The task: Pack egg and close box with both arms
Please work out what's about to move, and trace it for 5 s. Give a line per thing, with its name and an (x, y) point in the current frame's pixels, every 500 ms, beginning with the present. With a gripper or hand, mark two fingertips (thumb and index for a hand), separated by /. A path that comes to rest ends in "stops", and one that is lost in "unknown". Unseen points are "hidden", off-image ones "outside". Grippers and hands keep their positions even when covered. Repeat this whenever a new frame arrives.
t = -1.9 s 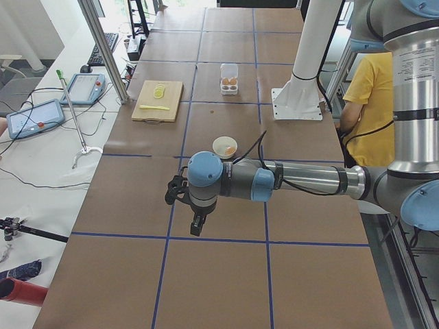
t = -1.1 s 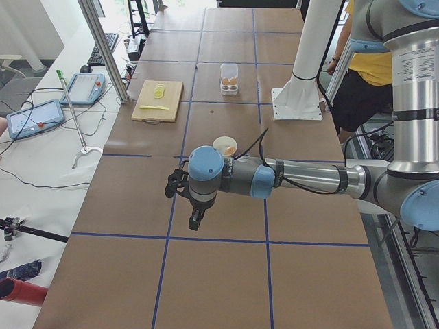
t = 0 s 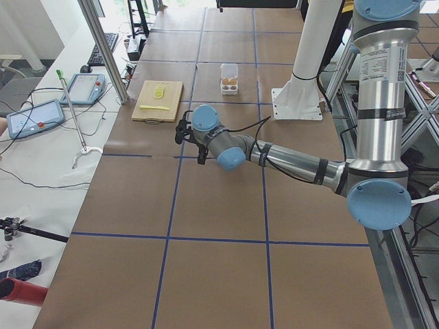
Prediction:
human hand on the left: outside outside outside outside outside outside outside outside (74, 41)/(71, 46) (80, 52)/(80, 57) (85, 64)/(89, 67)
human hand on the right: outside outside outside outside outside outside outside outside (112, 10)/(112, 13) (109, 14)/(112, 15) (107, 18)/(112, 16)
robot's left gripper: (203, 159)/(208, 139) (219, 142)/(215, 125) (225, 141)/(218, 127) (225, 142)/(219, 132) (227, 148)/(222, 140) (228, 150)/(223, 142) (230, 151)/(224, 144) (232, 152)/(226, 145) stops

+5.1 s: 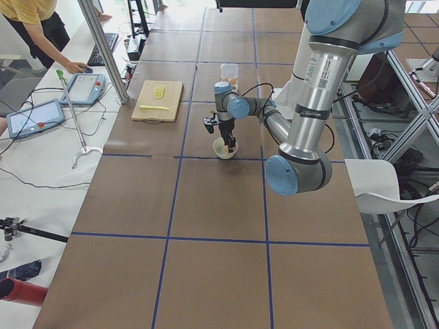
brown egg: (229, 149) (223, 133) (217, 117) (219, 100) (227, 86) (230, 85) (233, 84) (233, 85) (233, 86) (233, 86) hidden
human hand on the left: (86, 66)/(91, 69) (84, 63)/(86, 67) (82, 60)/(81, 65) (86, 52)/(86, 56) (93, 41)/(97, 45) (93, 41)/(97, 45) (93, 41)/(97, 45) (90, 50)/(94, 53) (86, 59)/(91, 62) (84, 65)/(89, 68) (88, 59)/(93, 63)
robot's left gripper: (231, 152)/(227, 148) (227, 149)/(224, 144) (217, 127)/(214, 121) (221, 100)/(220, 94) (229, 89)/(230, 82) (233, 86)/(234, 80) (233, 86)/(234, 79) (231, 87)/(233, 78) (225, 86)/(226, 76) (207, 94)/(212, 83) (192, 104)/(199, 94)
robot's right gripper: (222, 13)/(219, 10) (222, 13)/(219, 10) (222, 13)/(219, 10) (222, 13)/(219, 10) (221, 13)/(218, 9) (221, 13)/(219, 9) (222, 13)/(219, 9) (222, 13)/(219, 10) (221, 13)/(218, 9) (220, 19)/(218, 15) (221, 43)/(221, 38)

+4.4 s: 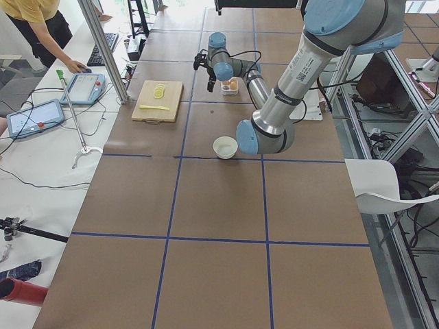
human hand on the left: (84, 66)/(89, 69) (87, 60)/(92, 64) (91, 54)/(96, 58) (92, 52)/(97, 56) (86, 60)/(90, 64) (83, 64)/(87, 67) (83, 65)/(87, 68) (83, 65)/(87, 68) (83, 64)/(87, 68) (81, 56)/(85, 60) (74, 18)/(76, 24)
robot's left gripper: (211, 92)/(215, 81) (195, 101)/(201, 91) (186, 111)/(194, 101) (185, 113)/(193, 103) (180, 114)/(188, 105) (167, 135)/(178, 126) (154, 170)/(169, 156) (150, 212)/(166, 193) (158, 222)/(172, 201) (160, 224)/(174, 203) (163, 226)/(177, 205)
robot's right gripper: (221, 16)/(218, 13) (220, 38)/(219, 33) (224, 59)/(224, 54) (226, 73)/(227, 67) (226, 65)/(228, 60) (218, 39)/(220, 33) (210, 14)/(211, 8) outside outside outside outside

